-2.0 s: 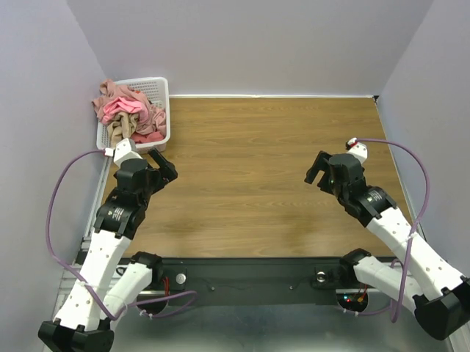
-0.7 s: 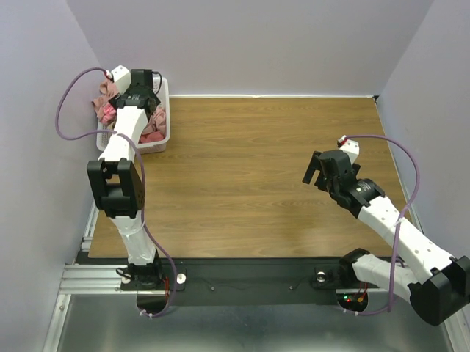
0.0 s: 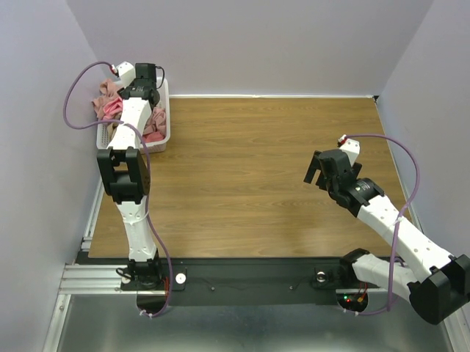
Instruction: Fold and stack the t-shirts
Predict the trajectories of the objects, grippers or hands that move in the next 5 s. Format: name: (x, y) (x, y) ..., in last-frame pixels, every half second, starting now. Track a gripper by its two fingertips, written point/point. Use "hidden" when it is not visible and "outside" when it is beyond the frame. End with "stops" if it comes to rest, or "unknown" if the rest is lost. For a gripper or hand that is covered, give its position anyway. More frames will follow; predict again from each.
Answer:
bright pink t-shirt: (122, 109) (122, 109) (121, 59) (176, 68) (293, 154) (276, 211) (276, 211) (276, 211) (283, 190) (293, 148) (273, 156)
white laundry basket: (134, 114) (134, 114) (154, 131) stops
beige t-shirt: (122, 128) hidden (154, 152) stops
dusty rose t-shirt: (131, 108) (131, 108) (164, 121) stops
left gripper: (120, 92)/(129, 103) (126, 101)/(129, 103) (85, 12)/(82, 15) (192, 40)/(189, 42) (254, 139)/(250, 142) (230, 163)/(217, 170) (239, 168)/(227, 175) (239, 169)/(226, 175) (234, 168)/(222, 175) (225, 165)/(214, 173) (212, 161)/(201, 170)
right gripper: (307, 181)/(318, 186) (307, 182)/(318, 186) (305, 182)/(317, 186) (311, 180)/(323, 185) (315, 180)/(328, 186) (312, 190)/(323, 195) (314, 208)/(320, 213) (311, 212)/(314, 216) (307, 180)/(309, 183) (298, 112)/(300, 115) (288, 95)/(290, 98)

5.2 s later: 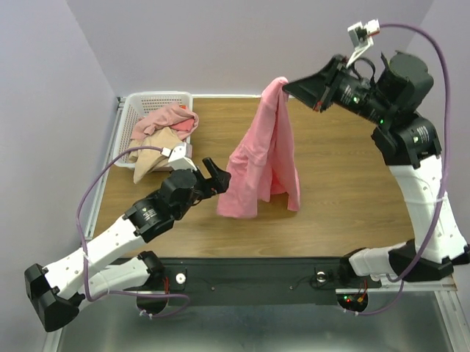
bright pink t-shirt: (263, 160) (262, 208) (263, 208) (265, 205) (266, 163) (251, 139) (247, 150) (253, 118) (255, 90) (246, 159) (246, 163)
left gripper: (206, 159)/(195, 169) (213, 191)/(201, 199) (221, 213)/(214, 218) (233, 218)/(231, 221) (209, 149)/(208, 153) (136, 103)/(133, 106) (142, 60)/(140, 62) (163, 43)/(160, 46) (170, 84)/(167, 86) (198, 199)/(195, 204) (183, 167)/(172, 177)
right gripper: (283, 87)/(285, 89) (302, 169)/(303, 172) (306, 170)/(308, 173) (311, 169)/(312, 173) (331, 131)/(332, 134) (369, 92)/(371, 94) (348, 86)/(349, 89) (339, 68)/(339, 72) (351, 72)/(351, 77) (322, 182)/(328, 187) (298, 179)/(311, 183)

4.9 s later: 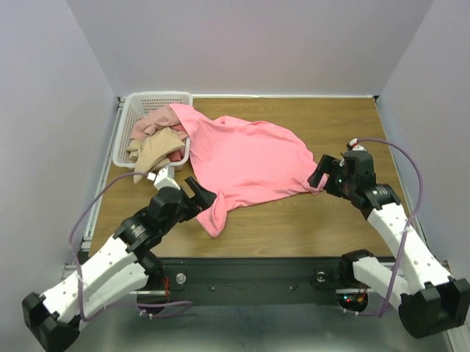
bright pink t-shirt: (246, 163) (246, 163) (257, 164) (295, 171) (295, 171) (295, 171) (294, 168) (293, 167) (292, 167) (283, 169) (283, 170)
white laundry basket: (154, 131) (154, 131) (154, 131) (152, 129) (141, 117) (132, 113) stops
beige t-shirt: (154, 152) (154, 152) (153, 152) (150, 150) (138, 137) (130, 131) stops
dusty rose t-shirt: (164, 121) (164, 121) (164, 121) (163, 119) (151, 107) (142, 103) stops
left gripper: (189, 178)/(178, 188) (166, 137)/(156, 146) (180, 134)/(170, 143) (195, 135)/(185, 143) (190, 120)/(180, 128) (202, 110)/(191, 117) (216, 115)/(207, 120) (227, 139)/(223, 142) (224, 149)/(222, 151) (205, 183)/(203, 186) (200, 185)/(198, 188)
right gripper: (311, 184)/(324, 188) (264, 166)/(278, 167) (285, 166)/(297, 169) (318, 169)/(329, 174) (316, 173)/(327, 177) (315, 169)/(326, 172) (315, 159)/(327, 161) (316, 154)/(327, 157) (308, 166)/(319, 168) (256, 227)/(268, 224) (269, 234)/(279, 234)

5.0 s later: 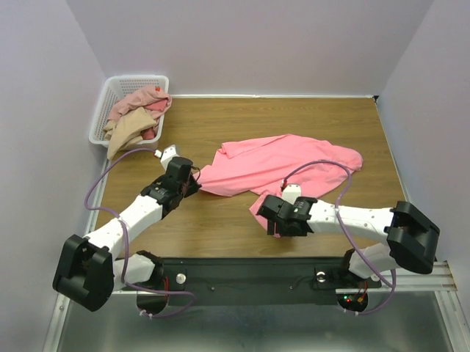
bright pink t-shirt: (283, 170) (283, 170) (253, 161) (232, 137) (251, 107) (271, 85) (257, 123) (256, 119) (284, 67) (252, 127) (256, 163)
left gripper: (200, 185)/(198, 188) (199, 185)/(197, 188) (171, 132)/(169, 135) (158, 86)/(156, 89) (166, 61)/(164, 63) (135, 49)/(132, 51) (130, 51)/(127, 52) (179, 50)/(177, 53) (175, 49)/(174, 52) (185, 153)/(184, 157) (183, 187)/(182, 191)
right gripper: (270, 234)/(280, 235) (275, 231)/(278, 232) (297, 154)/(298, 157) (323, 80)/(324, 84) (353, 40)/(354, 43) (403, 20)/(405, 24) (410, 20)/(412, 24) (335, 33)/(337, 36) (356, 42)/(357, 46) (332, 135)/(333, 139) (326, 185)/(327, 188)

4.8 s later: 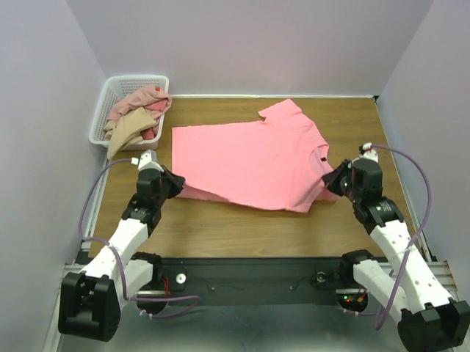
left gripper: (184, 179)/(183, 183) (182, 199)/(181, 202) (180, 206)/(179, 210) (182, 198)/(180, 202) (183, 182)/(181, 186) (182, 173)/(180, 177) (176, 164)/(173, 170) (167, 151)/(162, 159) (160, 141)/(152, 151) (166, 155)/(158, 164) (165, 154)/(157, 164)
right gripper: (323, 177)/(325, 181) (330, 196)/(331, 199) (332, 192)/(333, 195) (326, 175)/(328, 178) (320, 158)/(322, 161) (315, 148)/(316, 151) (308, 149)/(312, 152) (300, 154)/(309, 158) (292, 161)/(306, 164) (285, 167)/(299, 170) (280, 162)/(294, 165)

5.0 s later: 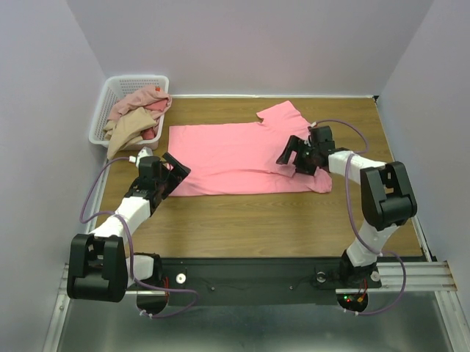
bright pink t-shirt: (250, 155) (250, 155) (250, 155) (250, 155) (250, 155) (250, 155) (250, 154) (250, 153) (250, 153) (250, 153) (257, 166)
left gripper: (165, 155)/(157, 164) (167, 150)/(159, 160) (172, 148)/(163, 158) (177, 149)/(168, 158) (178, 148)/(169, 158) (178, 147)/(170, 157) (178, 147)/(170, 156) (179, 147)/(170, 156) (175, 144)/(166, 153) (178, 138)/(170, 147) (182, 155)/(173, 164)
right gripper: (280, 163)/(295, 166) (278, 150)/(292, 154) (278, 152)/(291, 156) (280, 168)/(291, 171) (283, 172)/(289, 173) (285, 165)/(288, 167) (279, 159)/(283, 160) (271, 154)/(279, 155) (275, 148)/(288, 149) (286, 165)/(298, 166) (299, 188)/(311, 190)

